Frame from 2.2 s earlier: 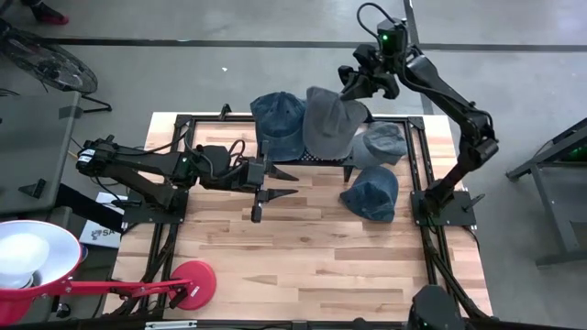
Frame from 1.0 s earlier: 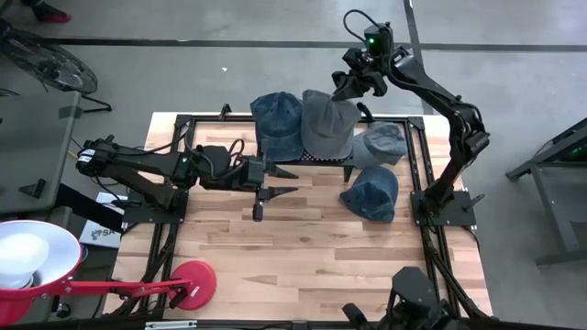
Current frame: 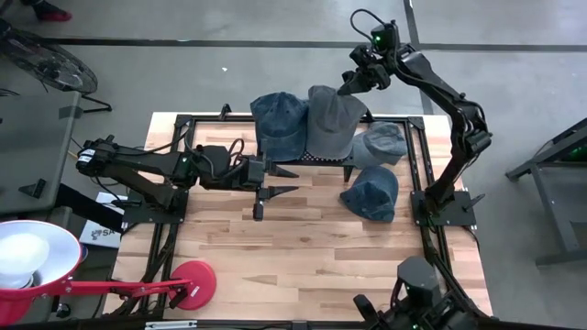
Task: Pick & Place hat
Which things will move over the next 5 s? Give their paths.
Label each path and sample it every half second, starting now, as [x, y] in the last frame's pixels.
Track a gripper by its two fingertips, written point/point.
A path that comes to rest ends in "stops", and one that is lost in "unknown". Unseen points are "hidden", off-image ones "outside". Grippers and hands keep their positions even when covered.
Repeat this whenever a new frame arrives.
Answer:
robot's right gripper: [338, 93]/[337, 93] [333, 99]/[333, 99] [334, 99]/[333, 99] [336, 97]/[335, 98] [331, 107]/[330, 107] [332, 106]/[331, 106] [335, 100]/[334, 101] stops

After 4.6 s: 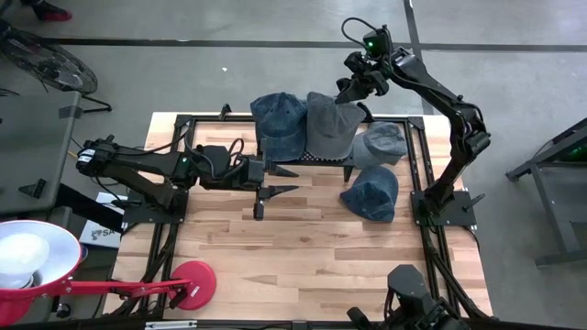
robot's right gripper: [336, 101]/[335, 101] [336, 102]/[335, 102] [335, 101]/[334, 101] [330, 95]/[328, 93] [340, 73]/[343, 72] [366, 65]/[371, 64] [379, 105]/[383, 101] [389, 160]/[393, 154] [385, 207]/[390, 202] [381, 213]/[388, 211] [387, 209]/[394, 208]

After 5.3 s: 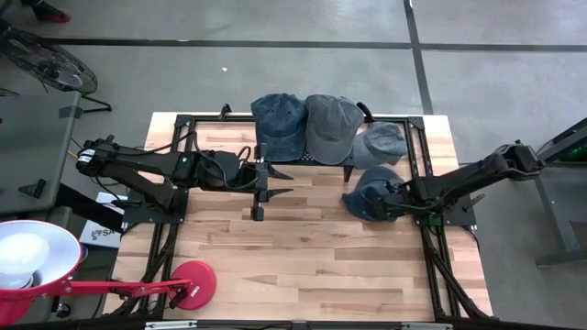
dark blue baseball cap: [375, 193] [365, 212] [354, 231] [343, 240] [339, 234] [343, 242] [347, 250] [349, 254] [349, 251] [349, 239] [366, 227]
robot's left gripper: [293, 180]/[293, 189] [293, 180]/[293, 189] [293, 183]/[293, 192] [294, 194]/[294, 202] [311, 214]/[310, 221] [310, 203]/[311, 211] [309, 219]/[310, 224] [316, 225]/[317, 230] [319, 229]/[319, 233] [320, 230]/[320, 230] [327, 225]/[327, 225]
robot's right gripper: [384, 212]/[392, 212] [385, 216]/[386, 216] [368, 230]/[368, 230] [361, 233]/[360, 233] [364, 225]/[364, 225] [372, 235]/[372, 235] [375, 240]/[375, 240] [376, 240]/[376, 240] [375, 236]/[375, 236] [374, 234]/[373, 232] [388, 210]/[386, 202]

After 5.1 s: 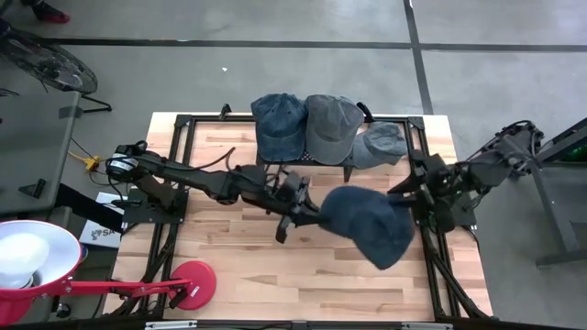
dark blue baseball cap: [370, 225] [354, 178] [338, 131] [323, 99] [322, 100] [329, 104] [330, 100] [339, 130] [349, 169] [352, 204] [380, 233]
robot's left gripper: [330, 220]/[330, 220] [326, 176]/[326, 177] [293, 144]/[293, 145] [282, 133]/[282, 133] [280, 126]/[280, 127] [286, 128]/[286, 129] [288, 127]/[288, 128] [307, 135]/[307, 148] [278, 138]/[279, 153] [301, 164]/[300, 177] [308, 180]/[306, 191]
robot's right gripper: [390, 205]/[387, 197] [395, 183]/[393, 177] [386, 181]/[385, 174] [358, 155]/[359, 145] [328, 136]/[330, 118] [323, 131]/[322, 117] [324, 131]/[324, 130] [334, 132]/[334, 132] [355, 189]/[355, 189] [366, 219]/[366, 219] [406, 247]/[406, 247]

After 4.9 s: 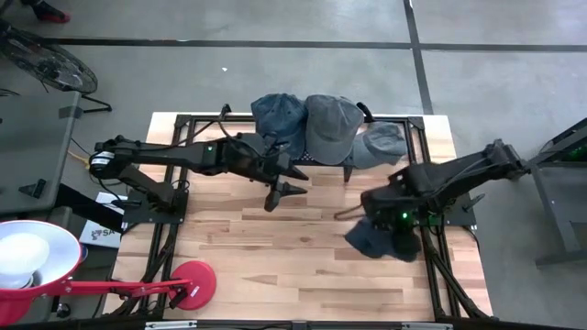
dark blue baseball cap: [381, 236] [373, 222] [339, 206] [329, 201] [318, 203] [315, 203] [315, 202] [314, 201] [312, 201] [296, 189] [276, 162]
robot's left gripper: [308, 180]/[306, 192] [308, 180]/[306, 191] [309, 170]/[310, 182] [314, 163]/[313, 185] [316, 177]/[313, 198] [316, 175]/[315, 195] [316, 180]/[315, 197] [314, 191]/[314, 192] [309, 188]/[309, 189] [293, 176]/[293, 176] [276, 147]/[276, 148]
robot's right gripper: [399, 248]/[399, 247] [402, 234]/[402, 234] [372, 219]/[372, 219] [362, 218]/[362, 218] [350, 219]/[350, 219] [345, 221]/[345, 221] [343, 218]/[343, 218] [343, 218]/[343, 217] [343, 217]/[342, 213] [341, 218]/[341, 205] [334, 213]/[335, 199]

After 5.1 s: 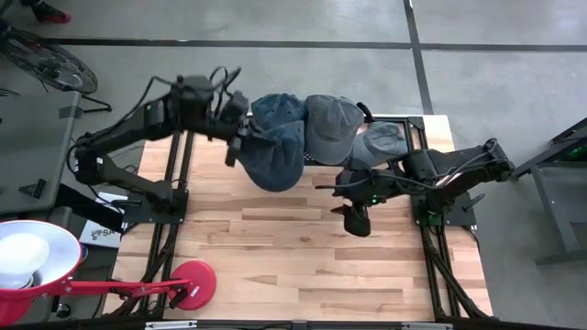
dark blue baseball cap: [272, 157] [270, 140] [271, 127] [276, 124] [278, 123] [275, 122] [277, 126] [280, 127] [280, 128] [280, 126] [280, 123]
robot's left gripper: [276, 143]/[276, 143] [273, 125]/[273, 126] [266, 107]/[266, 107] [278, 108]/[278, 108] [278, 100]/[278, 101] [273, 101]/[273, 101] [276, 106]/[276, 106] [284, 105]/[284, 105] [285, 104]/[285, 104] [282, 102]/[282, 102] [284, 98]/[284, 98]
robot's right gripper: [332, 211]/[333, 197] [330, 207]/[333, 194] [329, 203]/[332, 189] [328, 198]/[332, 185] [328, 197]/[332, 184] [328, 192]/[333, 179] [327, 188]/[333, 175] stops

